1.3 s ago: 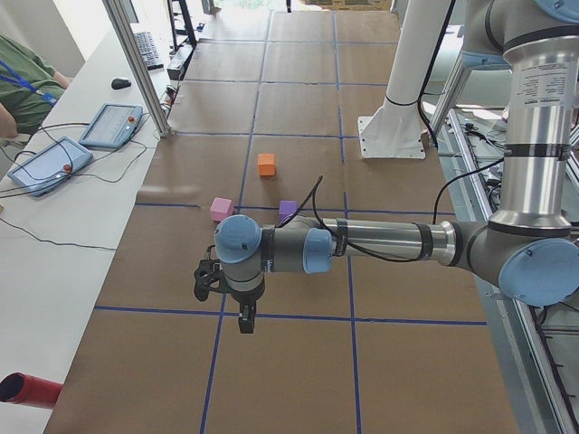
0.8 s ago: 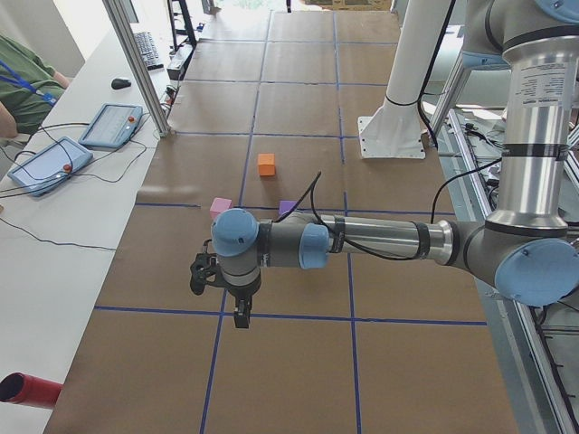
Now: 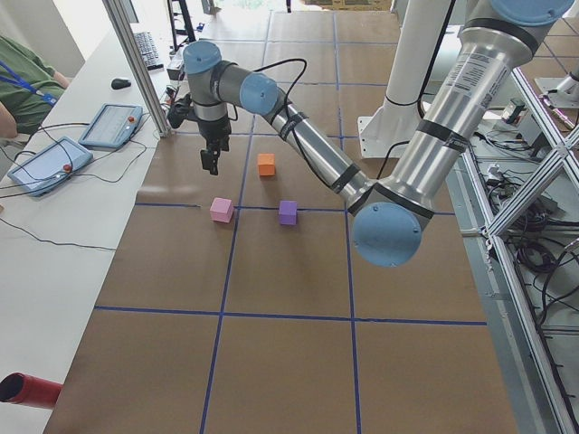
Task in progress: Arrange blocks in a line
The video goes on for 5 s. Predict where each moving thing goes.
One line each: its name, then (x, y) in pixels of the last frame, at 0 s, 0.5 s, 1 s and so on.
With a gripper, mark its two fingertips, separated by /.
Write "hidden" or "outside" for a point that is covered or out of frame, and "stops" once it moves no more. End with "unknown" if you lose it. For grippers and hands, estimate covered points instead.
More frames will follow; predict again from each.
orange cube: (266, 165) (266, 165) (266, 165) (266, 165) (266, 165) (266, 165) (266, 162) (265, 157) (265, 153) (261, 160) (255, 174)
robot's left gripper: (215, 175)/(226, 153) (246, 145)/(251, 127) (255, 147)/(257, 130) (263, 159)/(263, 143) (262, 164)/(262, 148) (267, 168)/(267, 152) (268, 172)/(268, 156) (265, 174)/(265, 159) (262, 165)/(262, 155) (263, 153)/(263, 144) (250, 177)/(253, 167)

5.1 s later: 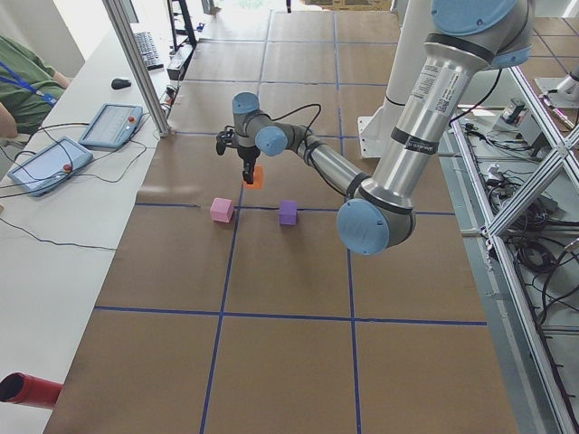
orange cube: (253, 177) (253, 187) (253, 197) (253, 205) (253, 207) (254, 209) stops
robot's left gripper: (250, 183)/(252, 173) (252, 202)/(253, 191) (253, 208)/(254, 198) (251, 212)/(252, 201) (250, 213)/(252, 203) (250, 216)/(251, 205) (248, 219)/(252, 201) (239, 214)/(243, 194) (223, 199)/(230, 179) (206, 235)/(218, 213) (222, 300)/(236, 271)

